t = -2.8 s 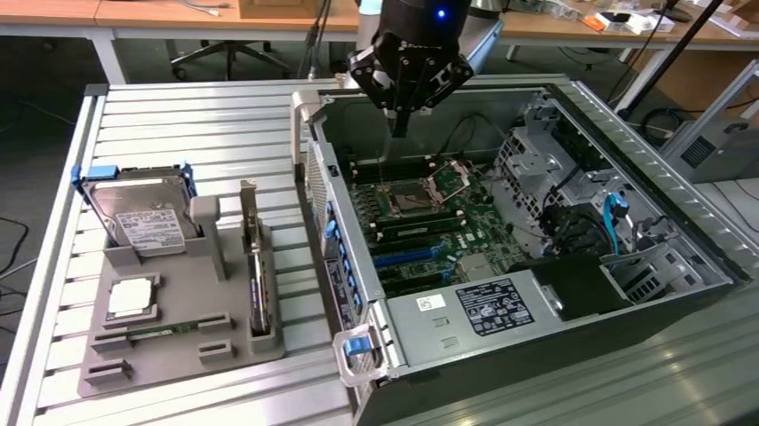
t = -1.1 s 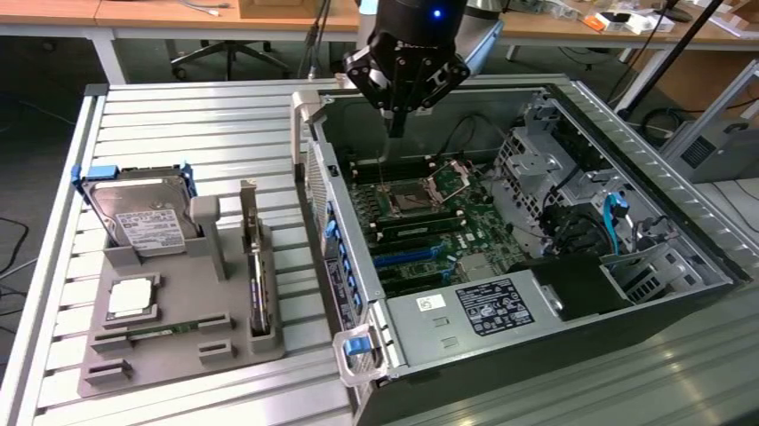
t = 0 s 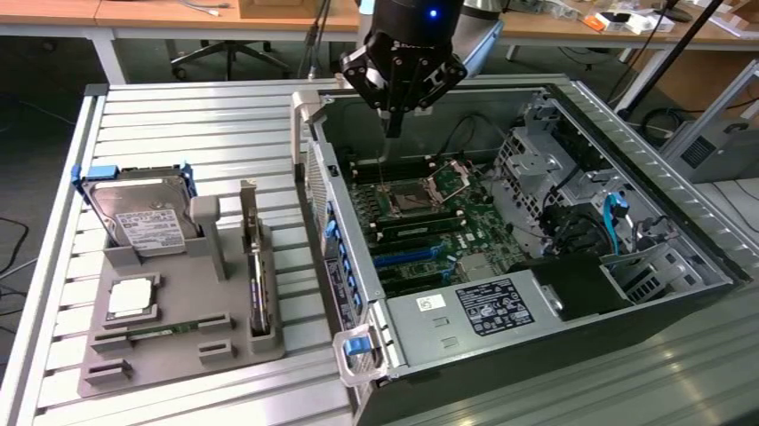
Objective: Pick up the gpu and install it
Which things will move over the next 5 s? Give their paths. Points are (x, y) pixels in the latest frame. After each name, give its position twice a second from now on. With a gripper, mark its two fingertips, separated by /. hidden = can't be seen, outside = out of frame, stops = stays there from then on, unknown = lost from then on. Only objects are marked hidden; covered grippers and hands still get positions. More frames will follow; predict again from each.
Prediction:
gripper: (390, 131)/(390, 131) (387, 131)/(387, 131) (384, 132)/(384, 132) (382, 132)/(382, 132) (380, 132)/(380, 132) (379, 132)/(379, 132) (378, 132)/(377, 132) (376, 132)/(376, 132) stops

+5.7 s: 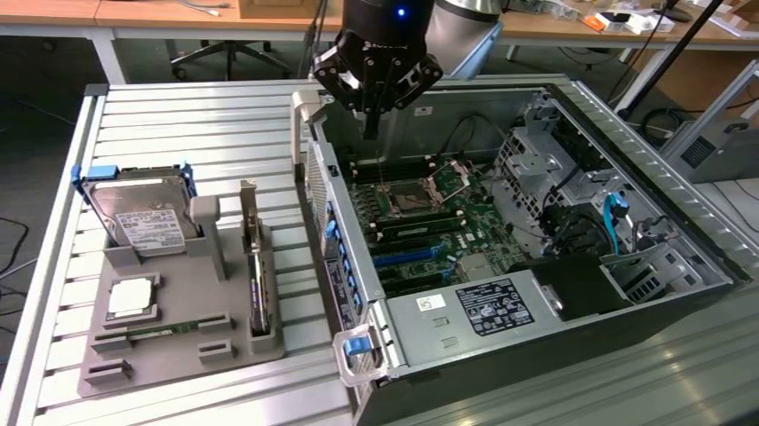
gripper: (368, 133)/(368, 133) (367, 133)/(366, 133) (366, 133)/(365, 133) (364, 133)/(364, 133) (363, 133)/(363, 133) (362, 133)/(362, 133) (361, 133)/(360, 133) (359, 134)/(358, 134) (357, 134)/(356, 134) stops

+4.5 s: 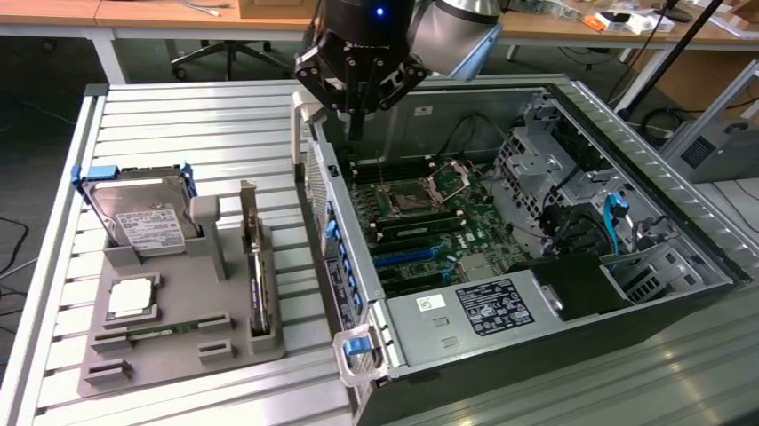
gripper: (353, 134)/(353, 134) (351, 134)/(351, 134) (348, 134)/(348, 134) (345, 135)/(344, 135) (342, 135)/(342, 135) (341, 135)/(340, 135) (339, 135)/(339, 135) (338, 135)/(337, 135) (336, 135)/(336, 135) stops

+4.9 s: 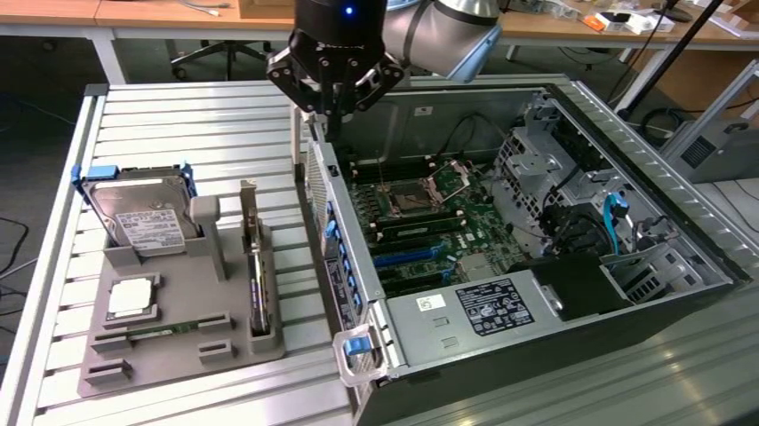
gripper: (332, 135)/(331, 135) (330, 136)/(329, 136) (327, 136)/(326, 136) (323, 136)/(323, 136) (321, 136)/(320, 136) (318, 136)/(318, 137) (317, 137)/(317, 137) stops

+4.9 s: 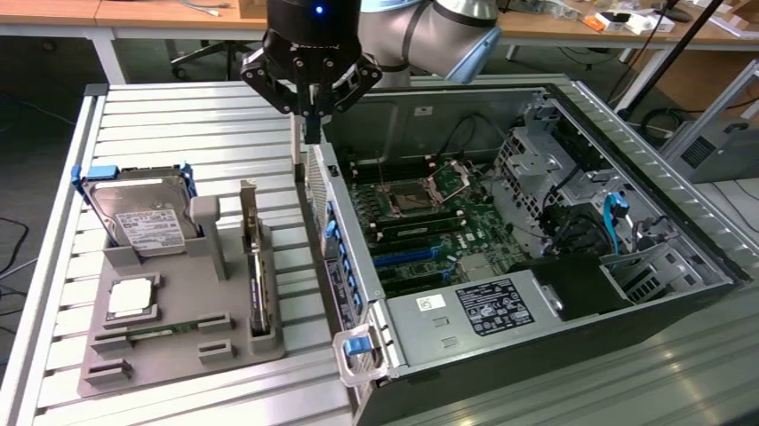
gripper: (312, 137)/(311, 137) (310, 137)/(310, 137) (309, 137)/(309, 137) (307, 137)/(306, 137) (304, 138)/(303, 138) (302, 138)/(302, 138) (300, 138)/(300, 138) (298, 138)/(297, 138) (296, 138)/(295, 138) (292, 139)/(291, 139) (287, 139)/(286, 139)

